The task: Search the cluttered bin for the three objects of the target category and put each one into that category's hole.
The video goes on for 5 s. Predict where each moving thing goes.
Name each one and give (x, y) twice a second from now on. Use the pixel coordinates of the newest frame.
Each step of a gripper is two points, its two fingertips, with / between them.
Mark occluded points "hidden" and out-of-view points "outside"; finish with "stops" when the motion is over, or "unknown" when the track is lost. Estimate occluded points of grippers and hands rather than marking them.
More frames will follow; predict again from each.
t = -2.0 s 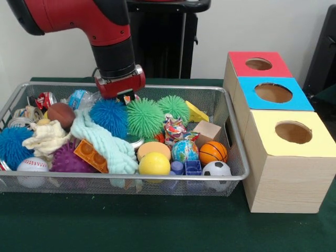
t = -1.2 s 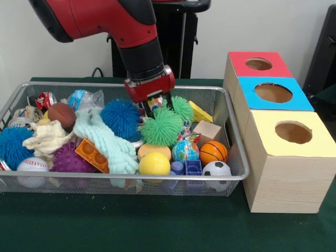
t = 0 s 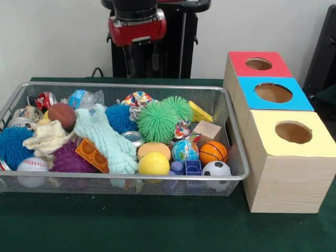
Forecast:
gripper: (153, 71)/(135, 76) (129, 72)/(109, 75) (73, 78)/(50, 80) (35, 95)/(11, 98) (49, 107)/(26, 113) (66, 107)/(45, 114) (67, 103)/(46, 111) (67, 111)/(48, 118) (81, 121)/(62, 129) (97, 125)/(80, 133) (89, 121)/(71, 129)

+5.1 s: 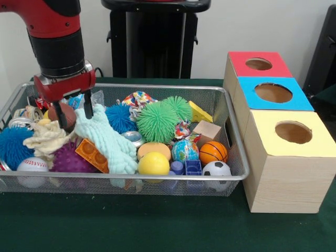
gripper: (86, 120)/(68, 128) (79, 120)/(61, 128) (73, 109)/(56, 116) (64, 105)/(47, 111) (67, 105)/(50, 111) (70, 112)/(53, 118) (79, 124)/(62, 131) (78, 123)/(62, 130) (87, 96)/(70, 103) (93, 82)/(75, 89) (78, 85)/(60, 91)

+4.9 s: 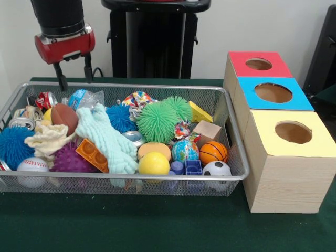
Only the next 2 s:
gripper: (85, 84)/(67, 91) (59, 86)/(42, 92) (49, 88)/(32, 93) (55, 99)/(39, 104) (51, 103)/(34, 109)

